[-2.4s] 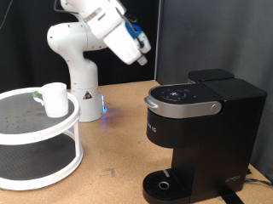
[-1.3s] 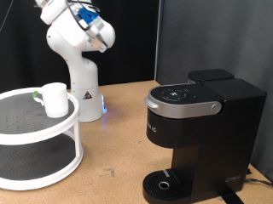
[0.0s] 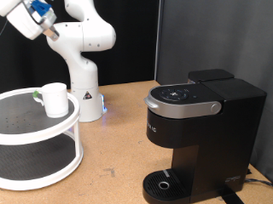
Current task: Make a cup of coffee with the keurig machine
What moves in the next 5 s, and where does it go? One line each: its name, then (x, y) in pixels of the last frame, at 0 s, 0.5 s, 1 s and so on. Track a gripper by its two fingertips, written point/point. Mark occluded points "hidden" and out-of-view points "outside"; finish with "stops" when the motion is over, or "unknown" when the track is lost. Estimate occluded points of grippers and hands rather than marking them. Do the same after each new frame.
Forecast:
white robot gripper: (55, 39)/(58, 37) (42, 37)/(45, 35) (29, 34)/(32, 32) (26, 39)/(28, 36) (29, 51)/(31, 48) (31, 64)/(34, 61) (29, 79)/(35, 73) (27, 92)/(40, 81) (29, 96)/(43, 85) (32, 99)/(44, 88) (36, 96)/(39, 92)

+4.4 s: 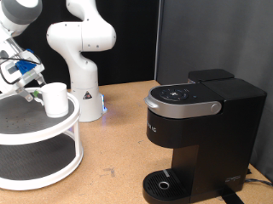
white mug with green-marked handle: (54, 99) (54, 99) (53, 91) (52, 81) (59, 86) (77, 95) (96, 102) (101, 108) (106, 121) (113, 133) (119, 142)
white robot gripper: (31, 99)/(45, 88) (35, 96)/(40, 91) (35, 88)/(38, 84) (34, 79)/(38, 74) (41, 83)/(45, 78) (59, 90)/(62, 87) (77, 97)/(80, 94) (83, 103)/(86, 99) (88, 116)/(92, 112) (95, 128)/(99, 124) (101, 137)/(105, 133)

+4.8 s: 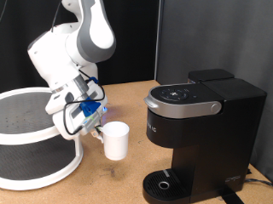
white mug with green-marked handle: (114, 140) (125, 146) (136, 153) (146, 159) (154, 164) (157, 166) (161, 168) (163, 170) stops
white robot gripper: (97, 135)/(101, 130) (107, 141)/(111, 137) (118, 148)/(122, 143) (128, 154)/(131, 149) (136, 159)/(139, 154) (139, 161)/(142, 156) (140, 163)/(144, 156) (134, 165)/(141, 151) (126, 159)/(134, 140) (119, 147)/(128, 128) (115, 132)/(124, 114)

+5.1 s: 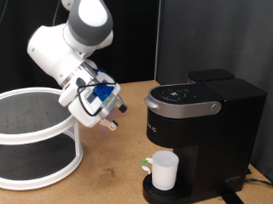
white robot gripper: (116, 127)/(125, 110) (120, 99)/(129, 84) (123, 79)/(131, 65) (141, 70)/(142, 58) (153, 63)/(147, 52) (163, 56)/(151, 46) (170, 58)/(154, 48) (174, 64)/(156, 52) (175, 75)/(155, 64) (178, 84)/(162, 76) (178, 89)/(171, 86)

